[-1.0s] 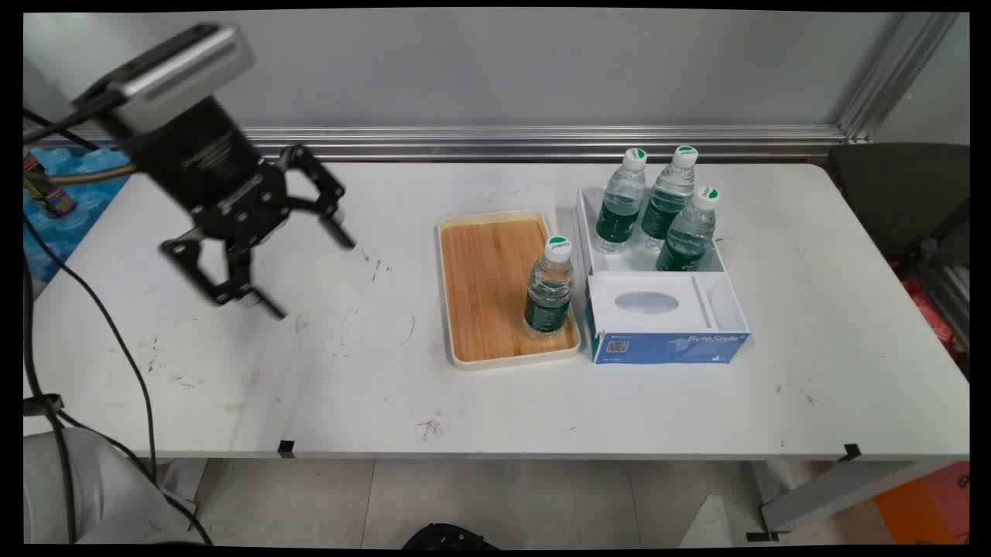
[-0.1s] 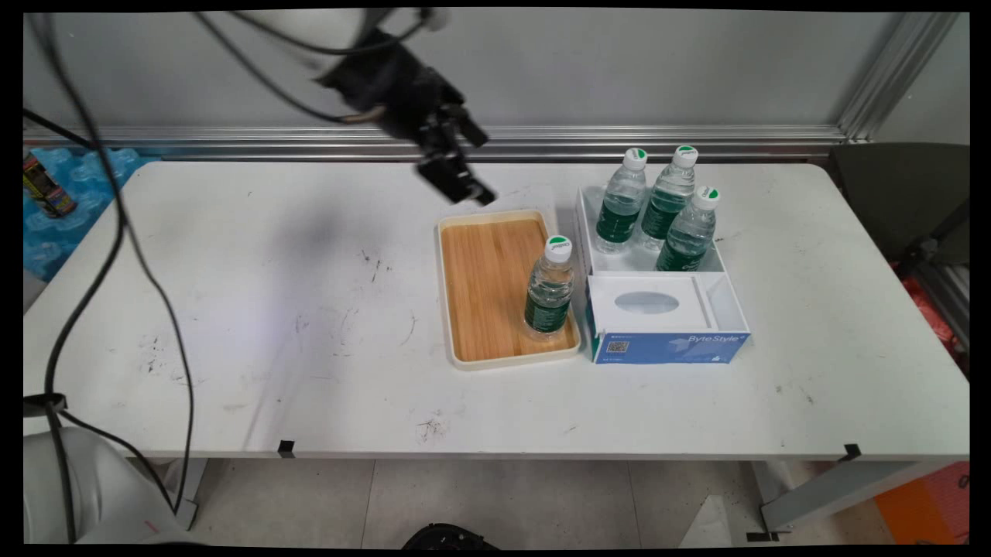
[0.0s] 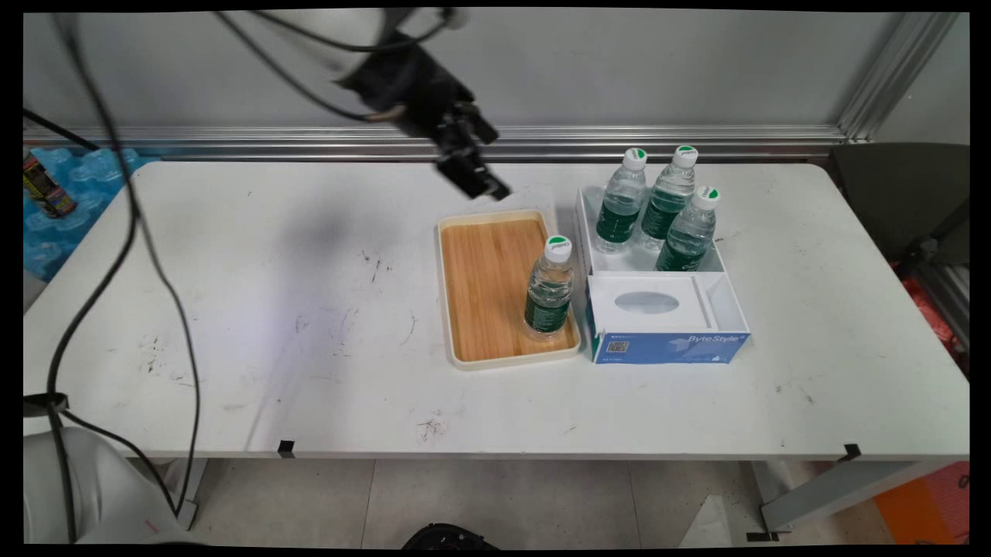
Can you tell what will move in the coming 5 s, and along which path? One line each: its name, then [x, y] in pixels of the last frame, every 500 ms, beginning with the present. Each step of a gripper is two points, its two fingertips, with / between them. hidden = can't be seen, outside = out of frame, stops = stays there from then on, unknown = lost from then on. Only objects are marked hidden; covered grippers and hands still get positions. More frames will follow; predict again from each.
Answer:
water bottle with green label: [621, 203] [621, 203] [621, 203] [621, 203] [621, 200] [622, 181] [624, 162] [611, 115] [541, 121] [523, 157] [519, 192]
black robot gripper: [505, 195]/[494, 136] [580, 182]/[560, 144] [619, 195]/[605, 161] [635, 206]/[624, 173] [641, 210]/[634, 183] [644, 188]/[636, 162] [647, 165]/[639, 142] [637, 119]/[629, 98] [559, 131]/[557, 107] [536, 170]/[536, 144] [530, 206]/[529, 179]

